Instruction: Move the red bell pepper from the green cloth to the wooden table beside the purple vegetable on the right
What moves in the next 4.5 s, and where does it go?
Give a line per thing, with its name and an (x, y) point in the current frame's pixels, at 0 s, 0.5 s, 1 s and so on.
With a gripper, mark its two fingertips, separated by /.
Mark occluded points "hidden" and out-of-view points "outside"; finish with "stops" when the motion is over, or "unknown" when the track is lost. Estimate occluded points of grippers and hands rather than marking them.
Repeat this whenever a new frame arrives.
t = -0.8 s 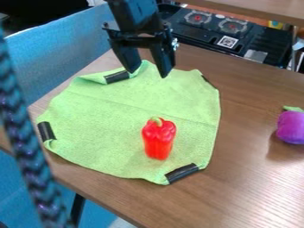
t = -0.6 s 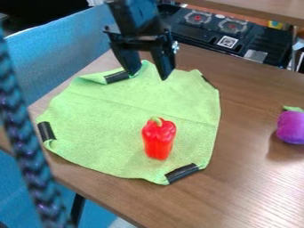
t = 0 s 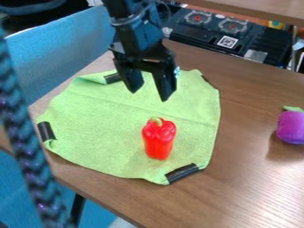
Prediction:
red bell pepper: (159, 139) (159, 139) (159, 139) (159, 139) (183, 137) (213, 136) (243, 134) (260, 138) (268, 145) (277, 152)
black robot gripper: (133, 92)/(164, 101) (141, 103)/(165, 119) (144, 112)/(165, 132) (147, 119)/(164, 138) (174, 119)/(187, 134) (205, 118)/(216, 128) (237, 117)/(245, 123) (256, 120)/(267, 125) (265, 125)/(284, 133) (275, 129)/(301, 140)

